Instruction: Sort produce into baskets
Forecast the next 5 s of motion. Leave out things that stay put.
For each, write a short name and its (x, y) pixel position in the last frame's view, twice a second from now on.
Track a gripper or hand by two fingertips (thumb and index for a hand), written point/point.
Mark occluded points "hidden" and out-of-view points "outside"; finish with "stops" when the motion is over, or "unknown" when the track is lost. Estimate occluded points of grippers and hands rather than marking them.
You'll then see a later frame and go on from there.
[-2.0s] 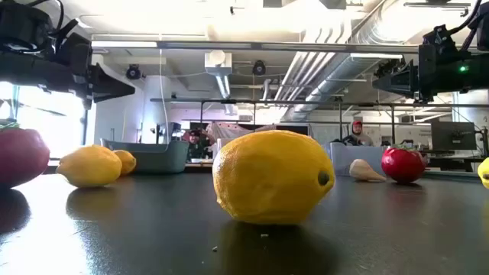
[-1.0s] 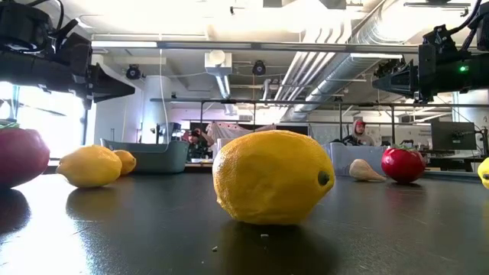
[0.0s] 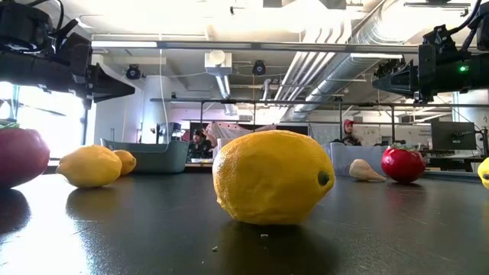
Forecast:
orange-yellow lemon: (121, 162) (121, 162) (121, 162) (121, 162) (121, 162) (121, 162) (121, 162) (121, 162) (120, 162) (122, 161) (164, 118)
robot's left gripper: (134, 91)/(134, 91) (134, 91)/(134, 91) (127, 37)/(127, 37) (148, 35)/(148, 35) (165, 77)/(165, 77) (143, 102)/(143, 102) (131, 121)/(123, 119) (135, 148)/(124, 149) (130, 160)/(118, 163) (131, 159)/(125, 161) (177, 114)/(179, 114)

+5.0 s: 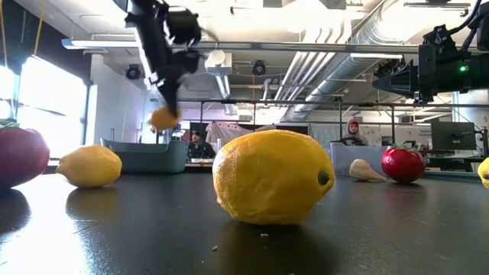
orange-yellow lemon: (164, 118) (228, 113) hidden hidden hidden hidden hidden hidden hidden hidden hidden
human hand: outside outside outside outside (101, 46)/(102, 67) (118, 8)/(109, 11) outside outside outside outside outside
robot's left gripper: (177, 114)/(179, 114) (235, 110)/(238, 110) (249, 133)/(251, 135) (245, 150)/(246, 152) (243, 152)/(245, 157) (253, 125)/(256, 125) (244, 105)/(244, 105) (222, 98)/(222, 98) (205, 93)/(205, 93) stops
robot's right gripper: (373, 87)/(373, 87) (373, 87)/(373, 87) (373, 87)/(373, 87) (373, 87)/(373, 87) (373, 87)/(373, 87) (373, 87)/(373, 87) (373, 87)/(373, 87) (373, 87)/(373, 87) (373, 78)/(373, 78) (368, 70)/(368, 71) (353, 78)/(352, 88)

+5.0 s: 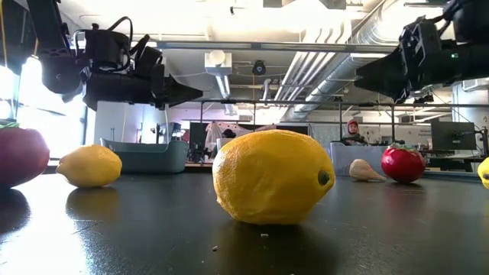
white garlic bulb: hidden hidden hidden hidden hidden hidden (244, 124) (239, 89) (232, 83) (230, 81) (228, 83)
robot's left gripper: (204, 95)/(204, 95) (204, 95)/(204, 95) (205, 95)/(205, 95) (206, 93)/(206, 93) (207, 97)/(207, 97) (206, 105)/(206, 105) (206, 107)/(206, 107) (206, 108)/(207, 105) (222, 101)/(223, 87) (222, 98)/(223, 89) (225, 92)/(225, 91)
robot's right gripper: (354, 76)/(353, 86) (338, 71)/(333, 89) (312, 84)/(308, 108) (301, 107)/(297, 134) (293, 156)/(293, 170) (276, 164)/(275, 168) (248, 120)/(250, 122) (245, 89)/(248, 89) (237, 86)/(239, 84) stops

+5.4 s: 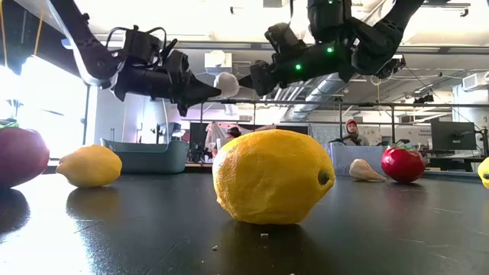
white garlic bulb: (226, 85) (209, 105) (191, 125) (177, 141) hidden hidden hidden hidden hidden hidden hidden
robot's left gripper: (220, 96)/(220, 95) (183, 118)/(184, 118) (158, 139)/(159, 140) (168, 146)/(171, 146) (164, 145)/(172, 146) (179, 128)/(185, 128) (192, 110)/(195, 110) (192, 109)/(195, 108) (193, 104)/(196, 103) stops
robot's right gripper: (241, 82)/(252, 78) (242, 88)/(254, 84) (239, 86)/(251, 84) (239, 85)/(251, 84) (239, 93)/(251, 93) (250, 110)/(256, 110) (259, 124)/(266, 126) (255, 121)/(274, 127) (246, 134)/(265, 138) (243, 154)/(261, 152) (241, 157)/(254, 159)

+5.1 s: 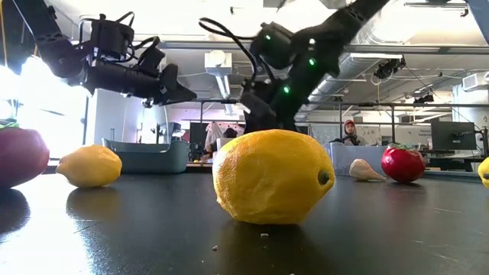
red tomato: hidden hidden hidden (341, 142) (339, 157) (340, 163) stops
robot's left gripper: (194, 98)/(197, 96) (195, 85)/(198, 83) (195, 87)/(198, 86) (195, 87)/(198, 86) (195, 88)/(198, 87) (195, 91)/(198, 89) (194, 92)/(197, 91) (199, 91)/(199, 91) (209, 98)/(209, 98) (204, 93)/(204, 93) (190, 93)/(190, 93)
robot's right gripper: (240, 152)/(252, 154) (257, 106)/(263, 106) (322, 128)/(333, 127) (333, 145)/(345, 144) (331, 157)/(343, 155) (331, 160)/(346, 155) (323, 130)/(337, 127) (288, 118)/(290, 118) (265, 117)/(265, 117) (242, 100)/(242, 100) (256, 111)/(256, 111)

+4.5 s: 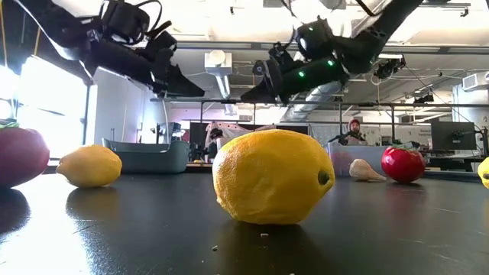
yellow lemon: (90, 166) (90, 166) (90, 166) (90, 166) (90, 166) (91, 167) (157, 153) (212, 124) (235, 129) hidden hidden
robot's left gripper: (204, 93)/(204, 93) (190, 93)/(190, 93) (146, 90)/(150, 82) (102, 125)/(119, 113) (86, 155)/(101, 152) (99, 160)/(96, 160) (157, 148)/(157, 149) (212, 116)/(216, 115) (232, 132)/(233, 132) (236, 143)/(236, 144) (235, 153)/(235, 154)
robot's right gripper: (242, 100)/(242, 100) (256, 111)/(256, 111) (255, 115)/(255, 115) (256, 120)/(256, 120) (256, 121)/(256, 121) (256, 122)/(256, 122) (257, 121)/(257, 121) (267, 107)/(267, 107) (271, 109)/(271, 109) stops

